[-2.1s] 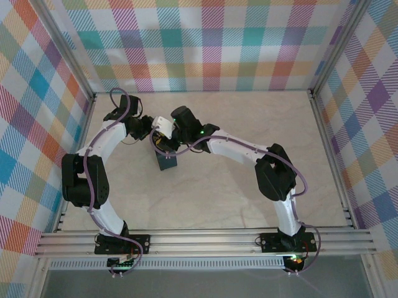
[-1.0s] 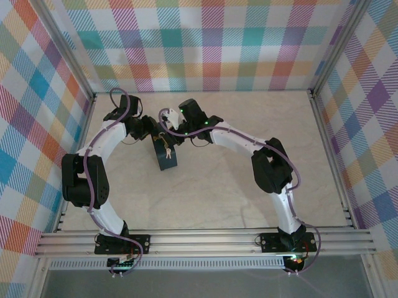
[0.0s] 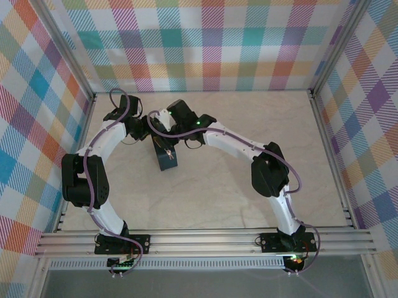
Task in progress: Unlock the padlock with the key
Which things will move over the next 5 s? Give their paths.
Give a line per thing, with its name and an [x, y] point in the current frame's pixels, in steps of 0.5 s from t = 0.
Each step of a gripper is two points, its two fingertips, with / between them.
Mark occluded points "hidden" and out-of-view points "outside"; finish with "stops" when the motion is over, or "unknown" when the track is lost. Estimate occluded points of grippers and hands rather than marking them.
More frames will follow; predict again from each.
robot's left gripper: [150, 133]/[156, 129] [150, 133]/[156, 129] [151, 134]/[157, 129] [150, 134]/[156, 129] [151, 134]/[157, 129] [151, 134]/[157, 129] [148, 137]/[156, 130] [143, 135]/[151, 127] [140, 134]/[148, 126] [137, 136]/[146, 128] [137, 137]/[146, 129]
robot's right gripper: [160, 140]/[166, 133] [160, 142]/[167, 136] [158, 143]/[165, 137] [161, 145]/[168, 139] [164, 141]/[168, 139] [163, 138]/[169, 137] [156, 143]/[166, 138] [158, 144]/[168, 139] [158, 144]/[168, 139] [161, 145]/[168, 141] [159, 144]/[166, 143]

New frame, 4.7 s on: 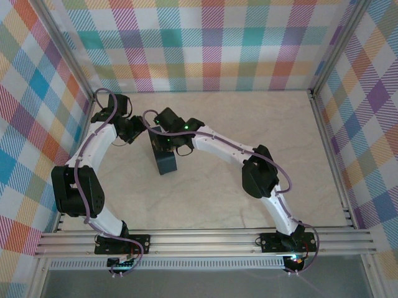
blue painted tin box: [162, 150] [162, 151] [161, 152] [160, 152] [160, 153] [160, 153] [160, 153] [160, 153] [160, 153] [160, 153] [169, 145]
small black padlock: [159, 143] [159, 143] [159, 143] [158, 142] [162, 140] [190, 137] [211, 145] [226, 153] hidden hidden [226, 153]
keys on a ring: [169, 150] [169, 150] [167, 150] [166, 150] [169, 149] [192, 146] [212, 153] [226, 160] hidden hidden hidden
robot's left gripper: [137, 136]/[145, 128] [138, 137]/[146, 129] [140, 129]/[149, 121] [147, 134]/[154, 127] [147, 136]/[155, 128] [137, 125]/[146, 115] [132, 142]/[142, 132] [129, 149]/[141, 140] [118, 159]/[129, 147] stops
robot's right gripper: [159, 145]/[166, 142] [159, 144]/[165, 143] [158, 144]/[164, 143] [155, 143]/[160, 142] [155, 141]/[160, 140] [179, 133]/[184, 133] [219, 150]/[229, 149] [190, 146]/[208, 140] [150, 153]/[170, 144] [150, 156]/[171, 148] [160, 150]/[175, 148]

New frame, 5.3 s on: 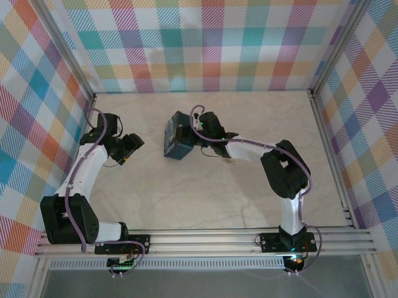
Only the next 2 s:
blue painted tin box: [179, 135] [180, 126] stops
robot's left gripper: [130, 156]/[141, 146] [134, 148]/[145, 138] [122, 152]/[141, 141] [125, 153]/[146, 151] [128, 148]/[148, 147]
robot's right gripper: [178, 134]/[191, 136] [185, 129]/[199, 134] [200, 127]/[217, 127] [262, 146]/[283, 147] [263, 144]/[283, 144]

